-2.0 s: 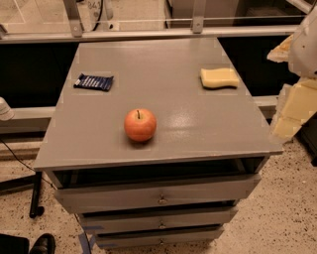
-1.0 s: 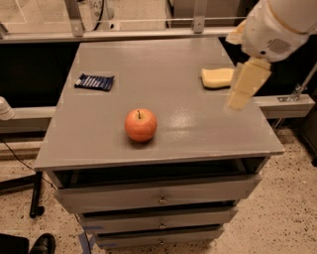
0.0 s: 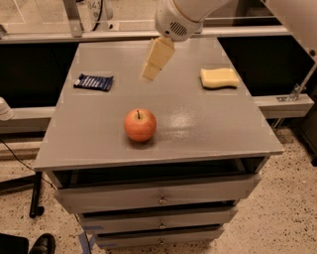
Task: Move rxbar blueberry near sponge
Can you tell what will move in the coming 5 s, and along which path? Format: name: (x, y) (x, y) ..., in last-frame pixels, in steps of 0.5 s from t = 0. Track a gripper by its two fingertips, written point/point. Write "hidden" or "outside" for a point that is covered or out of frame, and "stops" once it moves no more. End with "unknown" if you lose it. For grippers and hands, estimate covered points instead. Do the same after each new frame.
blue rxbar blueberry: (94, 82) (94, 82) (94, 82) (94, 82) (94, 82) (94, 82) (94, 82) (93, 82) (92, 81) (113, 72) (134, 64)
robot gripper with yellow fingers: (145, 81)/(158, 21) (141, 82)/(156, 23) (124, 84)/(143, 32) (105, 87)/(127, 43) (95, 90)/(117, 51) (90, 93)/(111, 57) (85, 95)/(104, 63) (88, 90)/(96, 73) (91, 88)/(96, 74) (112, 79)/(117, 65) (133, 70)/(138, 56)

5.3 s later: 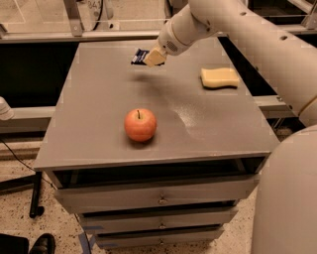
blue rxbar blueberry: (148, 58) (151, 59) (165, 57) (184, 51) (202, 46) (208, 50) (212, 53) (212, 56) (210, 59) (211, 65) (211, 66)
robot gripper with yellow fingers: (148, 64)/(152, 50) (151, 66)/(155, 51) (165, 64)/(169, 49) (184, 58)/(188, 43) (201, 53)/(204, 39) (207, 56)/(210, 42) (211, 59)/(213, 46) (211, 61)/(214, 49) (209, 64)/(212, 51) (205, 70)/(211, 48) (204, 75)/(212, 45)

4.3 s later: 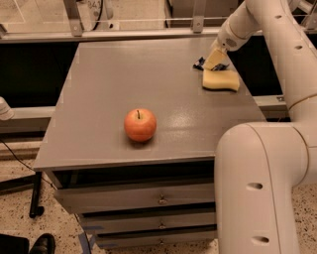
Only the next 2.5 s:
robot gripper with yellow fingers: (206, 69)/(211, 49) (204, 73)/(211, 46) (211, 65)/(218, 42) (221, 51)/(227, 39) (236, 48)/(241, 41) (254, 60)/(256, 54)

